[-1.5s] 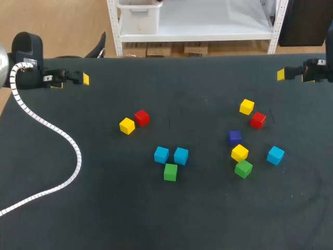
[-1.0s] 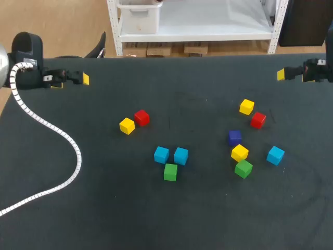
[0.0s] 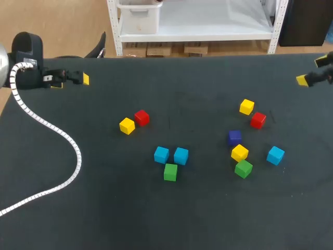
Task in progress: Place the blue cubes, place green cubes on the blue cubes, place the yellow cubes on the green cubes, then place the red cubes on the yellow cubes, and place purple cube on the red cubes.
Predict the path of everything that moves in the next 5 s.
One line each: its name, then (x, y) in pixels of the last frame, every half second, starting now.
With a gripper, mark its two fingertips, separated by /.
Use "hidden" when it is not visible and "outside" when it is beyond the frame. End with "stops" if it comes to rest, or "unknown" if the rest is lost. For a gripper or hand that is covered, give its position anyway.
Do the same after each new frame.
robot's left gripper: (61, 85)/(86, 82) (61, 85)/(86, 82) (61, 85)/(86, 82) (61, 85)/(86, 82) (61, 85)/(86, 82) (61, 85)/(86, 82) (80, 92)/(103, 99) (93, 94)/(107, 115) (98, 92)/(100, 117) (146, 100)/(139, 131) (198, 126)/(184, 155)
robot's right gripper: (300, 81)/(317, 64) (305, 88)/(309, 61) (311, 89)/(306, 62) (319, 84)/(306, 62) (321, 78)/(308, 58) (322, 83)/(312, 62) stops

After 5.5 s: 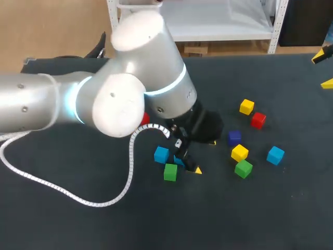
light blue cube: (181, 156) (181, 156) (181, 156) (181, 156) (182, 153) (182, 142) (184, 134) (185, 126) stops
green cube: (171, 172) (171, 172) (165, 172) (164, 171) (167, 172) stops
robot's left gripper: (213, 144)/(199, 170) (206, 144)/(194, 169) (193, 144)/(181, 169) (188, 140)/(176, 165) (185, 147)/(180, 158) (183, 131)/(181, 140) (184, 121)/(185, 129) (187, 119)/(187, 127) stops

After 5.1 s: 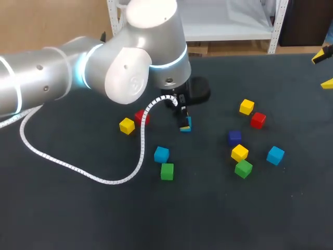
light blue cube: (161, 155) (161, 155) (161, 155) (161, 155) (162, 155) (163, 150) (165, 137) (166, 130) (168, 127) (170, 123) (170, 123)
robot's left gripper: (185, 118)/(186, 126) (184, 110)/(187, 133) (171, 115)/(171, 140) (156, 134)/(150, 162) (163, 138)/(155, 164) (164, 146)/(161, 155) (163, 131)/(163, 140) (168, 122)/(168, 131) (168, 118)/(168, 126) stops

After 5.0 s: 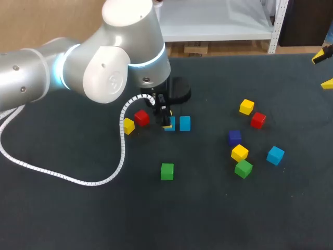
robot's left gripper: (169, 118)/(169, 126) (169, 118)/(169, 126) (170, 112)/(170, 132) (153, 98)/(157, 121) (116, 100)/(116, 124) (94, 96)/(88, 120) stops
robot's right gripper: (322, 85)/(314, 62) (322, 85)/(314, 62) (322, 85)/(314, 62) (322, 85)/(314, 62) (322, 85)/(314, 62) (322, 85)/(314, 62) outside/(322, 69) (319, 141)/(290, 118) (299, 157)/(268, 138) (295, 157)/(266, 137) (292, 161)/(264, 142)

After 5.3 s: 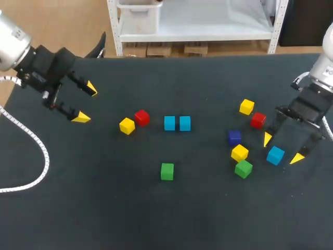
light blue cube: (275, 156) (275, 149) (274, 124) (252, 110) (228, 111) (214, 115) (206, 120) (202, 123) stops
robot's right gripper: (289, 162)/(265, 146) (281, 157)/(271, 151) (279, 126)/(272, 118) (253, 105)/(250, 97) (230, 114)/(229, 105) (215, 117)/(214, 109) (208, 122)/(207, 114) (202, 124)/(202, 116) stops

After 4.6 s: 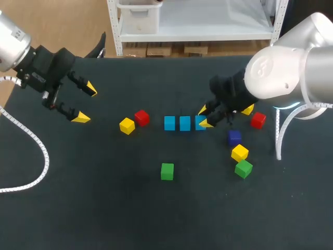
robot's right gripper: (202, 124)/(201, 117) (201, 124)/(201, 117) (202, 125)/(202, 117) (201, 124)/(200, 117) (202, 124)/(201, 117) (202, 131)/(201, 111) (231, 114)/(226, 92) (281, 90)/(279, 68) (300, 89)/(296, 68) stops

